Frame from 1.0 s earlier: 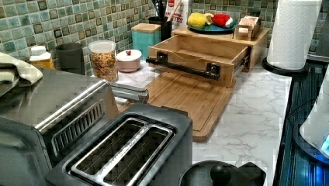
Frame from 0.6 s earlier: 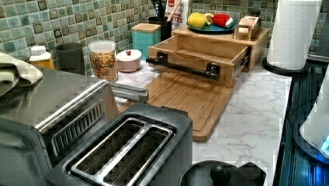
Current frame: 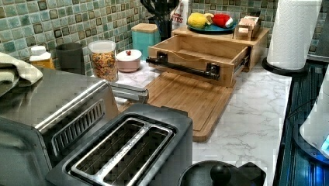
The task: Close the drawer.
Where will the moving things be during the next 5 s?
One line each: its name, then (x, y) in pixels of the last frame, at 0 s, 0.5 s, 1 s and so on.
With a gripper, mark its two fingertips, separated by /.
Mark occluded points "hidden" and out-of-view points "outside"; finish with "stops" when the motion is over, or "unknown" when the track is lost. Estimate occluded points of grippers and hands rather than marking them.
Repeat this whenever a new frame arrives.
wooden drawer with black handle: (199, 59) (199, 59) (199, 59) (199, 59) (200, 58) (200, 58) (201, 57) (204, 55) (210, 50) (216, 46) (217, 45)
black robot gripper: (164, 40)/(168, 38) (171, 61)/(174, 58) (170, 70)/(172, 68) (168, 70)/(171, 68) (169, 75)/(172, 73) (173, 74)/(175, 73) (176, 74)/(179, 72) (181, 71)/(184, 69) (190, 66)/(193, 64) (199, 59)/(201, 57) (200, 58)/(203, 56)

